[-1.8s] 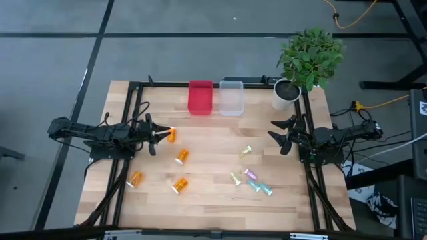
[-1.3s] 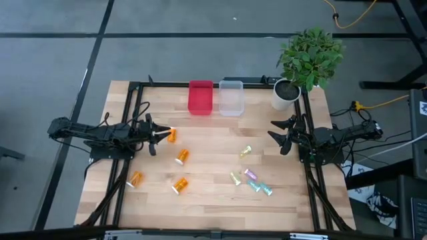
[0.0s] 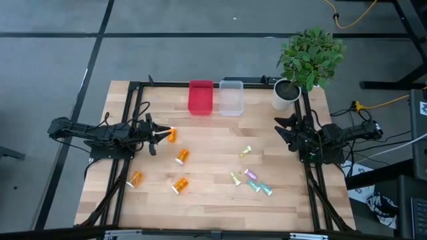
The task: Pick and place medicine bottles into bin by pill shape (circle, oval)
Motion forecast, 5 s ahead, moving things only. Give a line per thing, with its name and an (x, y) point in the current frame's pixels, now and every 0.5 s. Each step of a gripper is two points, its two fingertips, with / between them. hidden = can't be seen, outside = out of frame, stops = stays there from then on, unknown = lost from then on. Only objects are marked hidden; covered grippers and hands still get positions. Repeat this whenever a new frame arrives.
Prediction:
robot's left gripper: (171, 129)/(172, 132) (171, 129)/(172, 133) (171, 129)/(172, 132) (168, 123)/(169, 126) (165, 116)/(166, 119) (166, 110)/(167, 114) (164, 107)/(166, 110) (169, 118)/(170, 121) (172, 128)/(173, 132) (174, 132)/(174, 137) (173, 127)/(174, 131)
robot's right gripper: (275, 127)/(274, 119) (270, 127)/(271, 117) (256, 123)/(261, 114) (249, 131)/(254, 122) (243, 115)/(249, 108) (240, 94)/(247, 87) (238, 93)/(244, 85) (237, 113)/(237, 104) (245, 117)/(249, 107) (247, 112)/(253, 103) (248, 108)/(255, 99)

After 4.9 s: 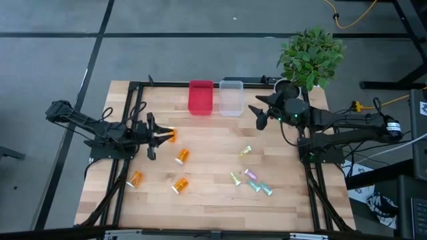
robot's left gripper: (174, 130)/(174, 134) (171, 128)/(172, 132) (169, 132)/(170, 136) (169, 129)/(170, 132) (167, 136)/(167, 140) (167, 135)/(167, 138) (171, 133)/(172, 137) (162, 150)/(163, 153) (136, 179)/(138, 181) (122, 183)/(125, 185) (130, 178)/(132, 180)
robot's right gripper: (249, 106)/(256, 98) (243, 118)/(248, 110) (240, 126)/(244, 117) (243, 139)/(245, 133) (243, 140)/(246, 133) (243, 137)/(246, 128) (243, 132)/(247, 124) (246, 137)/(251, 130) (243, 134)/(248, 128) stops

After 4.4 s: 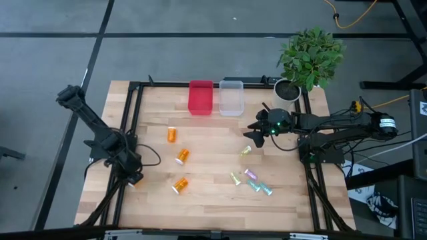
orange medicine bottle with white cap: (135, 179) hidden hidden hidden hidden (196, 132) (195, 132) (195, 132) (197, 133) (200, 135) (203, 136)
orange medicine bottle with white cap: (171, 135) (171, 135) (171, 135) (173, 130) (175, 119) (177, 107) (177, 107) (177, 107) (180, 110) (188, 120) (197, 129)
robot's left gripper: (124, 182)/(127, 184) (126, 180)/(129, 182) (152, 164)/(154, 167) (154, 159)/(156, 162) (185, 136)/(186, 140) (174, 139)/(175, 143) (162, 115)/(165, 118) (167, 97)/(170, 99) (173, 102)/(175, 104) (184, 126)/(185, 129) (185, 134)/(186, 137)

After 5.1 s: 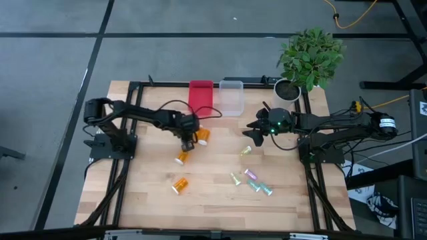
orange medicine bottle with white cap: (204, 137) (222, 141) (221, 141) (221, 141) (221, 141) (221, 141) (221, 140) (220, 140) (219, 139) stops
orange medicine bottle with white cap: (198, 131) (213, 126) stops
robot's left gripper: (190, 135)/(191, 138) (199, 127)/(199, 131) (177, 133)/(178, 137) (178, 135)/(178, 139) (173, 142)/(173, 145) stops
robot's right gripper: (243, 133)/(247, 126) (243, 134)/(247, 127) (243, 139)/(246, 131) (229, 139)/(231, 130) (220, 143)/(224, 133) (220, 148)/(220, 137) (223, 146)/(220, 135) (224, 144)/(221, 133) (219, 143)/(219, 133) stops

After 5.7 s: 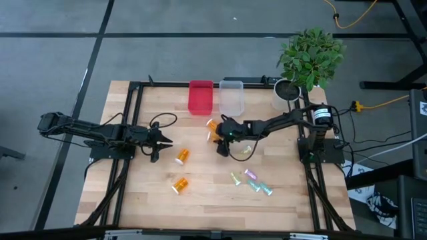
orange medicine bottle with white cap: (215, 137) (209, 117) (203, 97) (202, 93) (203, 93) (204, 102) (205, 105) stops
robot's right gripper: (214, 141)/(216, 135) (201, 119)/(204, 112) (199, 99)/(204, 94) (201, 98)/(206, 93) (201, 98)/(206, 92) (201, 94)/(208, 88) (195, 114)/(199, 108) (211, 132)/(216, 125) (214, 131)/(219, 125) (210, 129)/(215, 122) (210, 130)/(216, 122)

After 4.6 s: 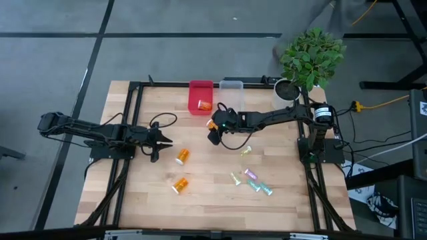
orange medicine bottle with white cap: (213, 125) (212, 126) (211, 126) (210, 127) (208, 128) (206, 129) stops
robot's right gripper: (210, 129)/(215, 122) (210, 130)/(217, 122) (210, 132)/(217, 124) (211, 131)/(218, 124) (210, 132)/(217, 125) (210, 135)/(214, 129) (207, 136)/(212, 129) (202, 134)/(208, 126) (203, 133)/(209, 124) (203, 134)/(209, 126) (203, 135)/(207, 130)

